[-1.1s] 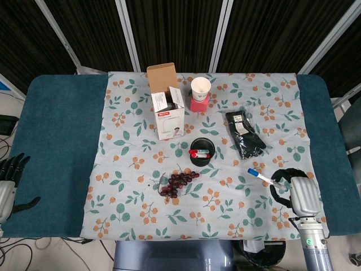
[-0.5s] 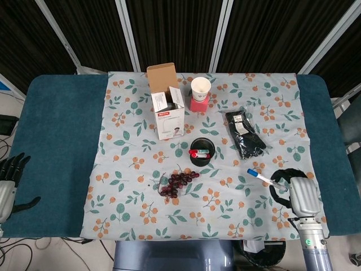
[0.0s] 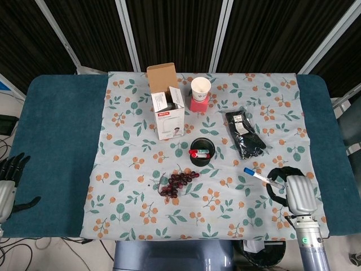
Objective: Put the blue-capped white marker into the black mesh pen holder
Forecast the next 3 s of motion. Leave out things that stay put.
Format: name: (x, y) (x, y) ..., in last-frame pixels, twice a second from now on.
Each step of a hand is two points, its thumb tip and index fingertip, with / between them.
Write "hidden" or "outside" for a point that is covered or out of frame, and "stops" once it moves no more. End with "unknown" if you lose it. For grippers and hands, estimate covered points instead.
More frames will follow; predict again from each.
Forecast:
blue-capped white marker: (264, 178) (247, 164) (223, 146) (206, 138) (197, 134) (199, 136) (199, 140)
right hand: (269, 185)/(269, 179) (251, 170)/(252, 164) (225, 155)/(227, 149) (208, 151)/(210, 142) (199, 147)/(201, 139) (202, 148)/(204, 140) (205, 151)/(207, 140)

